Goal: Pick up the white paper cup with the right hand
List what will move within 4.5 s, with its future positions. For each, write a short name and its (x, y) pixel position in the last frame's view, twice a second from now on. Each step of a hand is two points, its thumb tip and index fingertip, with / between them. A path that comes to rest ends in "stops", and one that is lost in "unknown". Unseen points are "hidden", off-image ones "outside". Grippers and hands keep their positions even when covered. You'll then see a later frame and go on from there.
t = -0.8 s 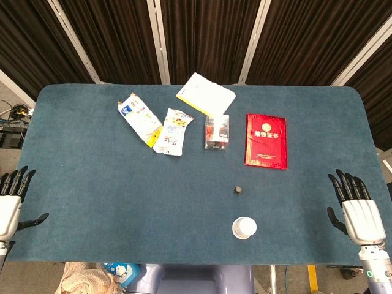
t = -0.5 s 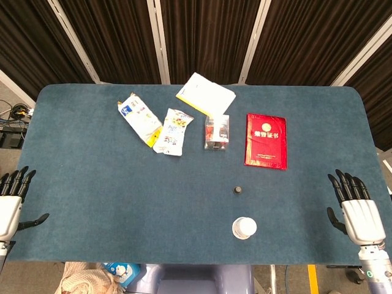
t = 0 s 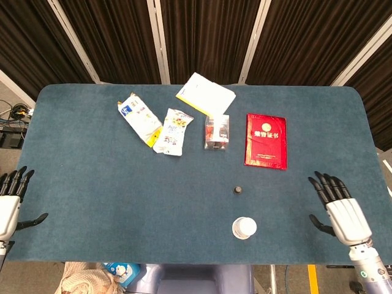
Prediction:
white paper cup: (244, 228) (244, 228) (244, 228) (244, 228) (250, 234) (247, 218) (243, 202) (240, 191) (239, 186) (236, 184)
right hand: (310, 215)/(309, 178) (275, 236)/(256, 203) (263, 244)/(242, 213) (258, 243)/(238, 213) (258, 238)/(247, 221) (256, 223)/(245, 206) (251, 209)/(241, 191) (248, 198)/(239, 181) (249, 195)/(238, 174) (251, 194)/(236, 169)

